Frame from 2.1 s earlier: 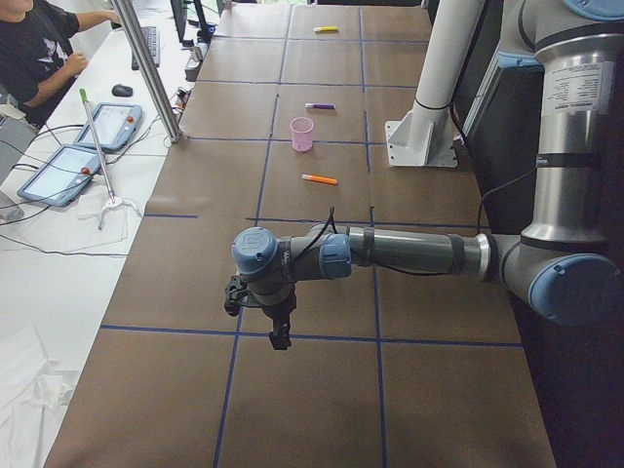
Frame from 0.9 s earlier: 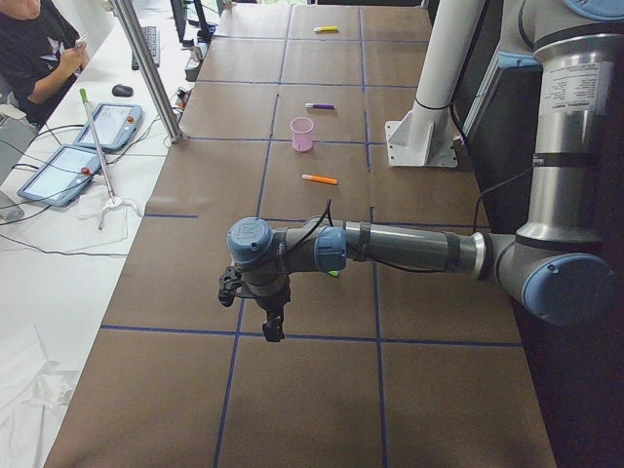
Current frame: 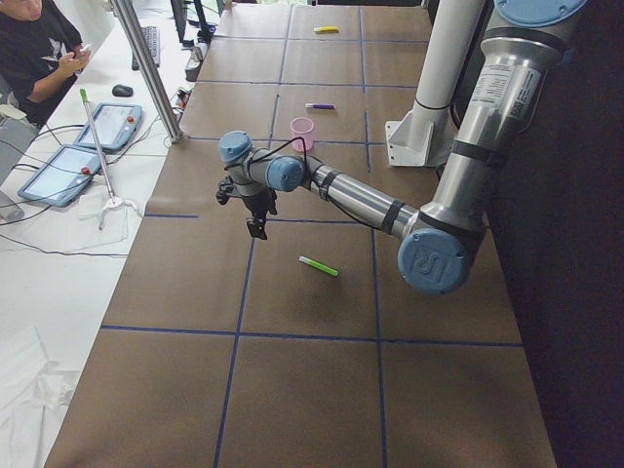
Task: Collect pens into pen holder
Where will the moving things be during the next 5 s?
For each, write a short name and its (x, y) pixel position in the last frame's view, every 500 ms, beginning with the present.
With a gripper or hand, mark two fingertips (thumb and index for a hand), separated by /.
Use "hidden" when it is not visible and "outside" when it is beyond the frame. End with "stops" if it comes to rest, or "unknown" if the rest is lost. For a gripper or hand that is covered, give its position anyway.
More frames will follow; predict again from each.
human hand on the left: (80, 54)/(89, 55) (94, 63)/(103, 65) (108, 73)/(118, 75) (122, 82)/(132, 86) (123, 83)/(133, 87) (123, 83)/(132, 88) (123, 81)/(132, 85) (126, 65)/(134, 69) (128, 50)/(137, 53) (130, 41)/(139, 43) (131, 42)/(140, 44)
human hand on the right: (83, 47)/(90, 53) (93, 39)/(100, 42) (102, 30)/(110, 31) (112, 22)/(120, 21) (114, 23)/(122, 22) (115, 25)/(123, 24) (117, 27)/(125, 26) (120, 30)/(129, 29) (123, 34)/(132, 31) stops
robot's left gripper: (264, 241)/(273, 218) (268, 234)/(278, 212) (269, 236)/(278, 214) (267, 244)/(277, 222) (264, 266)/(275, 244) (271, 262)/(283, 239) (287, 270)/(298, 246) (298, 270)/(310, 249) (305, 273)/(317, 252) stops
robot's right gripper: (316, 11)/(315, 3) (322, 24)/(321, 16) (322, 33)/(321, 26) stops

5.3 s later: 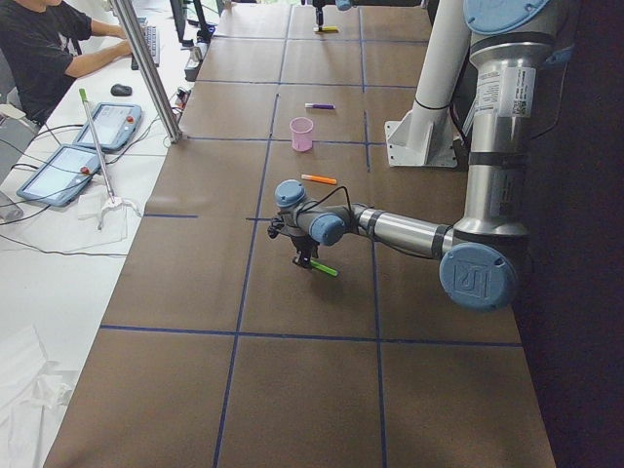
green highlighter pen: (319, 266) (319, 266) (319, 262) (318, 256) (318, 250) (304, 208) (287, 160) (279, 135) hidden hidden hidden
robot's left gripper: (310, 269)/(316, 258) (311, 268)/(315, 260) (312, 267)/(314, 263) (312, 265)/(314, 261) (311, 252)/(313, 248) (289, 205)/(292, 201) (274, 150)/(277, 147) (271, 120)/(273, 116) (272, 107)/(274, 103) (289, 106)/(291, 103) (288, 112)/(290, 109)

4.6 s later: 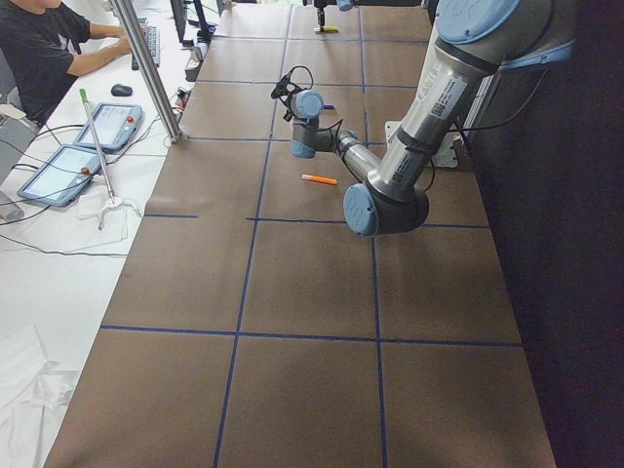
yellow highlighter pen: (326, 29) (326, 29) (326, 29) (326, 29) (326, 29) (326, 29) (326, 30) (326, 30) (323, 28) (317, 24) (306, 16)
human hand on the left: (132, 41)/(140, 43) (132, 41)/(140, 43) (132, 41)/(140, 43) (132, 41)/(140, 43) (132, 41)/(140, 43) (132, 43)/(140, 45) (132, 43)/(140, 45) (131, 42)/(140, 44) (128, 37)/(137, 40) (119, 35)/(128, 38) (102, 38)/(112, 39)
human hand on the right: (127, 36)/(136, 33) (127, 36)/(136, 33) (127, 36)/(136, 33) (127, 36)/(136, 33) (127, 36)/(136, 33) (127, 37)/(136, 34) (127, 37)/(136, 34) (127, 37)/(135, 34) (125, 36)/(134, 33) (118, 34)/(127, 33) (100, 32)/(112, 33)
robot's left gripper: (291, 108)/(293, 104) (286, 115)/(289, 112) (284, 118)/(287, 114) (279, 124)/(292, 106) (266, 126)/(277, 106) (240, 136)/(249, 112) (234, 149)/(238, 124) (239, 150)/(242, 126) (240, 150)/(243, 126) (253, 156)/(256, 133) (274, 168)/(278, 148)
robot's right gripper: (324, 37)/(322, 29) (325, 37)/(323, 30) (325, 37)/(324, 30) (325, 37)/(324, 30) (326, 37)/(324, 30) (326, 37)/(325, 32) (325, 37)/(325, 34) (326, 37)/(326, 35) (326, 36)/(325, 35) (316, 30)/(316, 29) (300, 13)/(299, 12)

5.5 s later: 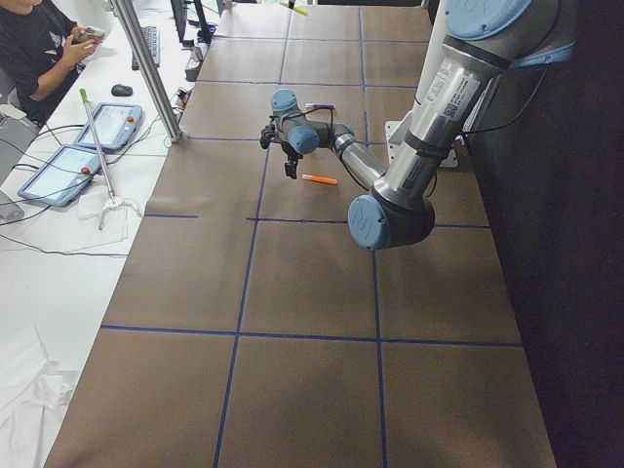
yellow highlighter pen: (294, 8) (295, 29) (295, 50) (295, 71) (296, 82) (294, 93) (292, 105) (290, 115) hidden hidden hidden
human hand on the left: (86, 40)/(96, 41) (81, 44)/(91, 47) (76, 48)/(86, 53) (72, 51)/(81, 59) (75, 51)/(85, 56) (78, 50)/(88, 56) (79, 50)/(90, 56) (81, 50)/(92, 56) (85, 51)/(95, 56) stops
human hand on the right: (83, 30)/(97, 34) (81, 37)/(93, 42) (80, 43)/(89, 49) (78, 50)/(85, 57) (81, 46)/(87, 53) (83, 45)/(89, 52) (84, 45)/(90, 51) (85, 44)/(92, 51) (89, 45)/(96, 51) (93, 46)/(99, 51) (94, 46)/(101, 50)
robot's left gripper: (294, 179)/(300, 160) (300, 180)/(307, 162) (303, 184)/(311, 166) (307, 186)/(315, 169) (311, 189)/(318, 172) stops
robot's right gripper: (292, 13)/(291, 13) (282, 39)/(281, 38) (285, 62)/(284, 62) (292, 74)/(291, 73) (294, 82)/(292, 81) (284, 95)/(283, 94) (279, 110)/(277, 108) (289, 119)/(288, 117) (294, 120)/(292, 119) (293, 119)/(290, 116) (291, 114)/(285, 107)

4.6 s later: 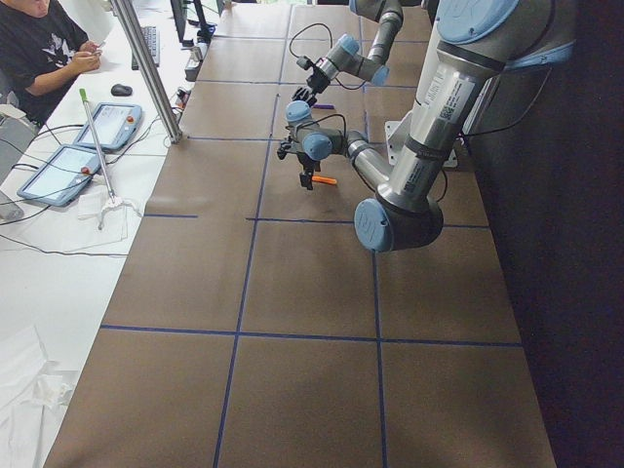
orange highlighter pen: (320, 179) (320, 179) (320, 180) (319, 181) (318, 181) (314, 177) (311, 173) (300, 152) (288, 128) (283, 111) (284, 97)
robot's left gripper: (311, 190)/(318, 173) (311, 191)/(319, 174) (312, 190)/(319, 175) (314, 188)/(318, 179) (315, 187)/(317, 181) (315, 185)/(316, 182) (309, 178)/(311, 175) (296, 157)/(297, 154) (283, 131)/(285, 127) (278, 111)/(279, 107) (278, 98)/(280, 94)
robot's right gripper: (293, 118)/(289, 115) (287, 110)/(281, 103) (276, 97)/(270, 90) (274, 94)/(268, 88) (273, 94)/(268, 87) (273, 94)/(268, 87) (271, 91)/(267, 83) (282, 90)/(280, 81) (300, 93)/(299, 81) (313, 102)/(311, 89) (319, 107)/(317, 93)

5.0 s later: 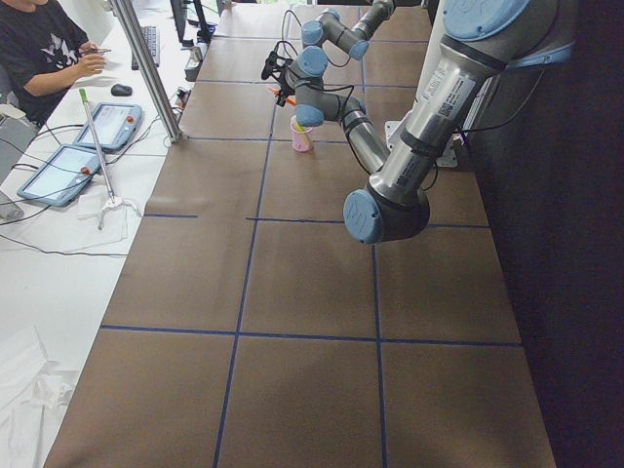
orange highlighter pen: (284, 97) (287, 95) (287, 96) hidden hidden hidden hidden hidden hidden hidden (304, 133)
human hand on the left: (96, 56)/(104, 58) (113, 73)/(121, 78) (121, 82)/(130, 87) (123, 83)/(132, 88) (123, 83)/(132, 88) (123, 83)/(132, 88) (123, 83)/(132, 88) (123, 81)/(132, 86) (124, 64)/(133, 68) (126, 47)/(135, 50) (127, 37)/(136, 39)
human hand on the right: (93, 46)/(99, 52) (93, 49)/(99, 54) (94, 51)/(99, 57) (93, 53)/(99, 57) (93, 54)/(100, 55) (96, 52)/(105, 52) (100, 50)/(110, 50) (104, 47)/(115, 47) (111, 42)/(120, 41) (117, 37)/(126, 35) (121, 34)/(130, 31)
robot's left gripper: (278, 98)/(280, 94) (280, 95)/(282, 91) (283, 97)/(284, 93) (275, 96)/(277, 91) (275, 113)/(277, 109) (280, 116)/(282, 112) (282, 121)/(284, 117) (287, 122)/(289, 118) (287, 124)/(292, 113) (287, 126)/(297, 105) (282, 114)/(291, 92)

